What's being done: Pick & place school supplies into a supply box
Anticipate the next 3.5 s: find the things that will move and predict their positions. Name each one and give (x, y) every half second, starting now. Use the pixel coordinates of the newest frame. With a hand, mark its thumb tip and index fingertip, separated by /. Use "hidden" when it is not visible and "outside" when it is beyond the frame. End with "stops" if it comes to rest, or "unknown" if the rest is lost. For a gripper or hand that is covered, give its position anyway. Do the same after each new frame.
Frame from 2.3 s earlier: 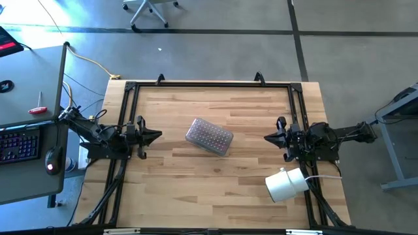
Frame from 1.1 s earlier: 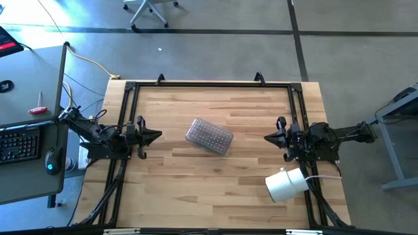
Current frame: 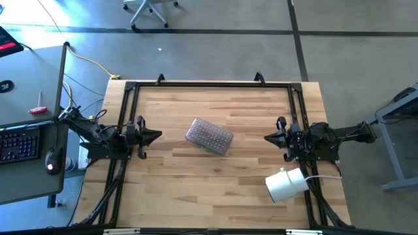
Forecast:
human hand: outside outside outside outside outside (43, 156)/(51, 163) (50, 152)/(60, 160) (52, 151)/(61, 159)

